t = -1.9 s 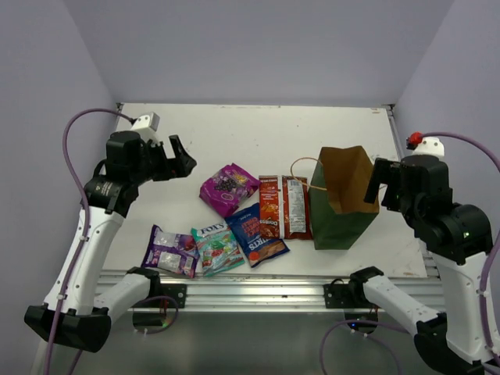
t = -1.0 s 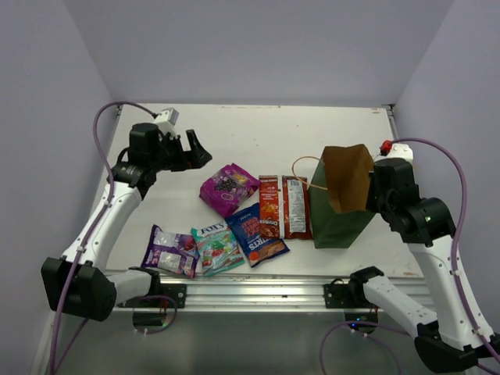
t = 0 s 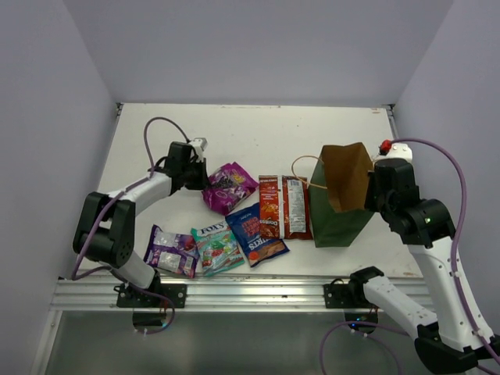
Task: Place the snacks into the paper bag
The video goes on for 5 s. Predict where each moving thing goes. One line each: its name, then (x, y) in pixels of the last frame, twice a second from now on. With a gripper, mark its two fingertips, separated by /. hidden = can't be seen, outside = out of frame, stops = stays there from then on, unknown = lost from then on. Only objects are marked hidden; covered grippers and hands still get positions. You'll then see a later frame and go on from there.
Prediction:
green paper bag: (341, 195) (341, 195) (344, 197) (345, 200) (345, 205) stops
magenta candy packet: (230, 188) (288, 85) (348, 158) (346, 183) (343, 207) (342, 218) stops
blue Burts crisp packet: (256, 234) (256, 234) (256, 234) (256, 234) (256, 234) (256, 234) (257, 235) (264, 239) (275, 198) (313, 172) (337, 173)
robot's left gripper: (210, 185)/(210, 185) (272, 85)/(272, 85) (337, 144)/(337, 144) (348, 166)/(348, 166) (361, 158)/(383, 170) (224, 165)/(252, 164) (225, 220)/(250, 220) (240, 223)/(242, 223) (249, 193)/(249, 193) (306, 154)/(306, 154) (346, 124)/(346, 124)

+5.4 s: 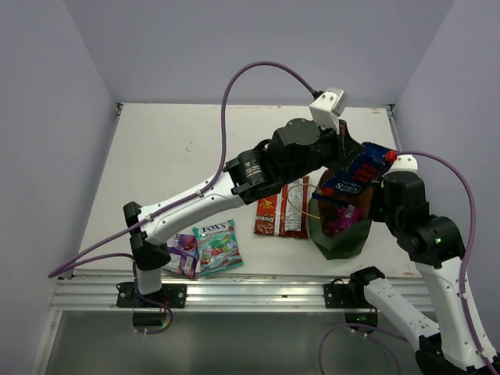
blue Burts crisp packet: (354, 173) (344, 209) (338, 206) (337, 205) (337, 205) (337, 205) (337, 208) hidden hidden (345, 210) (345, 210)
red Doritos packet: (282, 205) (282, 205) (282, 205) (282, 205) (283, 205) (332, 127) (354, 158) (355, 191) (342, 203) (337, 205) (337, 205)
robot's left gripper: (364, 148)/(364, 148) (345, 150)/(376, 166) (246, 171)/(273, 172) (254, 205)/(278, 207) (270, 211)/(270, 211) (302, 142)/(302, 142) (346, 172)/(346, 172) (359, 205)/(359, 205) (335, 221)/(347, 228) (266, 159)/(298, 163) (205, 235)/(233, 233)

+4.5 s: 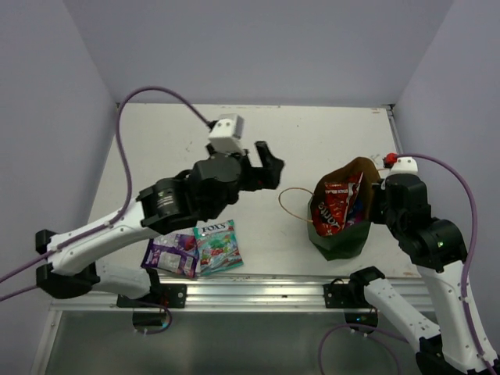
teal Fox's candy packet: (218, 248) (218, 248) (221, 243) (267, 188) (318, 195) (349, 203) (344, 206) stops
robot's left gripper: (252, 163)/(285, 164) (205, 235)/(233, 233) (219, 242)/(223, 241) (268, 186)/(271, 186) (352, 175)/(355, 177) (342, 194)/(368, 207) (239, 170)/(272, 169) (174, 255)/(201, 242) (167, 262)/(193, 248) (171, 254)/(190, 245) (197, 239)/(197, 239)

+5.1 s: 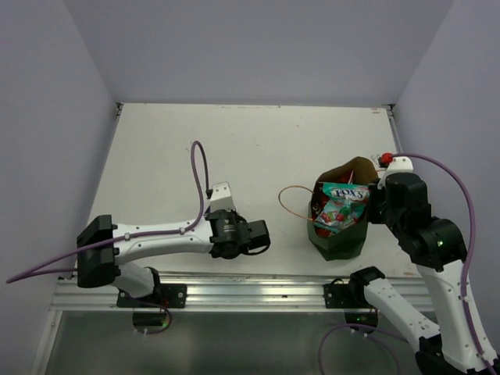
green paper bag: (341, 209) (341, 209) (341, 209) (341, 209) (341, 209) (341, 209) (332, 206) (302, 191) (273, 196) (260, 196) (252, 195)
teal Fox's candy packet: (342, 206) (342, 207) (342, 210) (344, 210) (346, 209) (345, 208) (338, 204) (309, 187) (278, 191) (266, 192) (259, 191)
purple and white snack packet: hidden (281, 186) (348, 188) (345, 200) (339, 203) (338, 203) (329, 198) (300, 181) (266, 184) (252, 185) (245, 185)
robot's left gripper: (225, 223)/(225, 223) (301, 168)/(301, 168) (348, 193)/(348, 193) (337, 204)/(362, 221) (287, 174)/(321, 181) (293, 208)/(321, 218) (305, 205)/(305, 205) (275, 188)/(275, 188) (234, 192)/(234, 192) (221, 183)/(252, 185) (172, 143)/(209, 134)
robot's right gripper: (369, 203)/(369, 203) (369, 203)/(370, 203) (372, 204)/(373, 204) (373, 205)/(373, 205) (373, 205)/(373, 205) (372, 205)/(372, 205) (363, 202)/(363, 202) (334, 182)/(334, 182) (302, 187)/(302, 187) (294, 194)/(304, 189) (325, 172)/(341, 169)

